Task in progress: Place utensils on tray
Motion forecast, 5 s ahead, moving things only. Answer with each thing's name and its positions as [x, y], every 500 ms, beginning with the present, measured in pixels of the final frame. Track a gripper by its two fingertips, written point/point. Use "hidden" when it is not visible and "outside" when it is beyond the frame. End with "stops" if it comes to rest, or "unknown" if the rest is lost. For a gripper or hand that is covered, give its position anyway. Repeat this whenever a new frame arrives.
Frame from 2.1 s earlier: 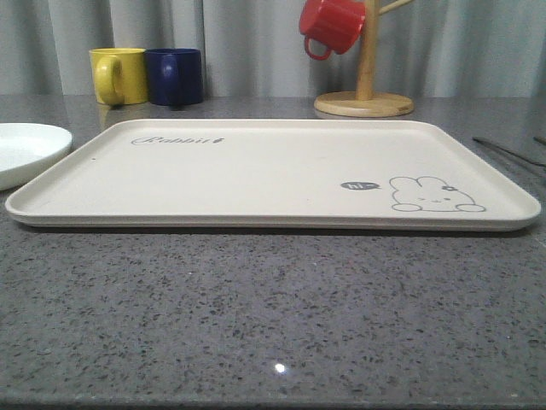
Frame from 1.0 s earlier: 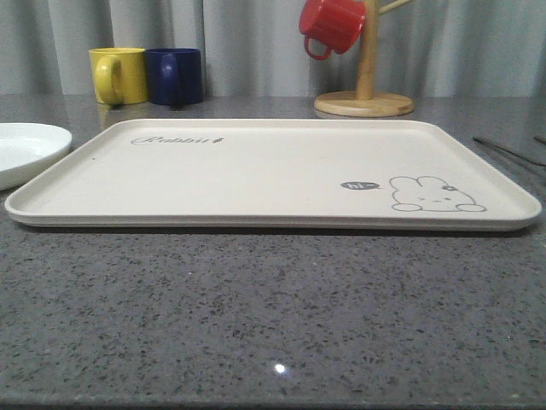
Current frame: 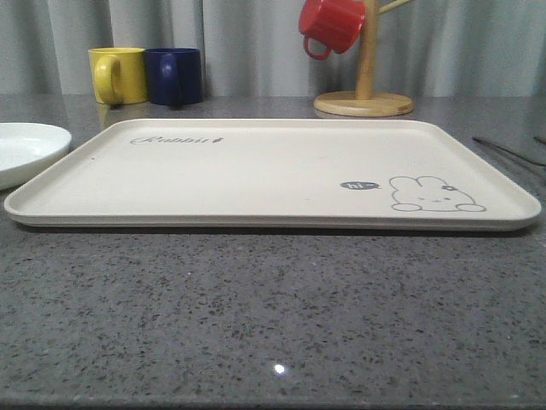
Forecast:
white plate: [0, 156] [0, 156] [0, 156] [0, 156] [2, 109] [40, 46] [174, 111] [186, 154] [189, 161] stops
robot's left gripper: outside outside outside outside outside outside [68, 32]/[70, 32] [72, 71]/[90, 67] outside outside outside

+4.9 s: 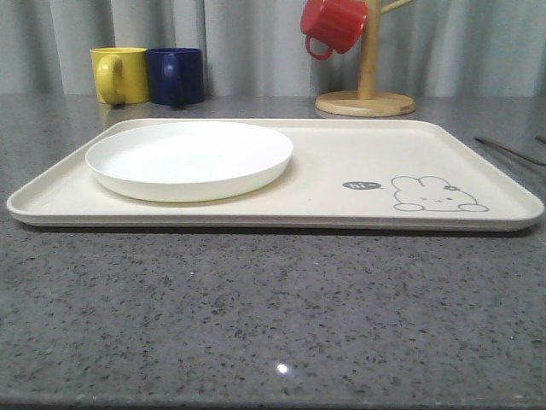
metal fork: [531, 162] [531, 162] [531, 162] [531, 162] [531, 162] [531, 162] [528, 162] [507, 125] [404, 128] [361, 162] [355, 171]
robot's right gripper: outside outside outside outside [544, 92]/outside [505, 146]/outside [523, 154]/[529, 154] [507, 88]/[513, 88] [380, 94]/[385, 95] [342, 151]/[348, 151] [325, 113]/[367, 119]

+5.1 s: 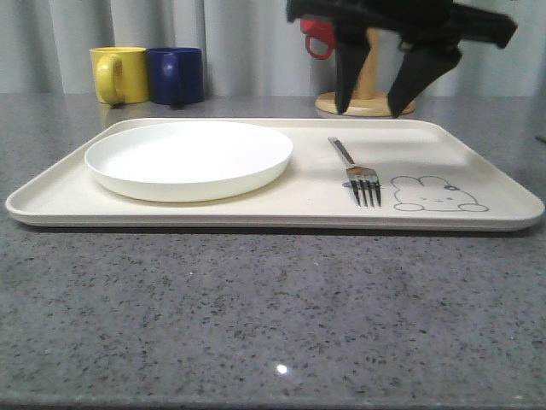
pair of metal chopsticks: [544, 167] [544, 167] [544, 167] [544, 167] [539, 144] [521, 87] [398, 151] [392, 171] stops
robot's right gripper: [341, 84]/[385, 90] outside outside outside outside [505, 70]/[518, 72] [382, 129]/[394, 132] [361, 146]/[397, 154] [457, 73]/[503, 77] outside outside

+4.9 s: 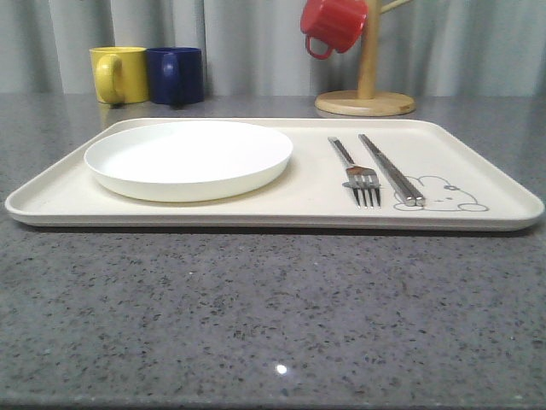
metal spoon: hidden hidden hidden hidden [506, 91] [443, 152] [439, 165] [437, 171] stops
robot's right gripper: outside outside outside outside [465, 56]/[471, 57] [418, 146]/[425, 147] [411, 124]/[448, 127] outside outside outside outside

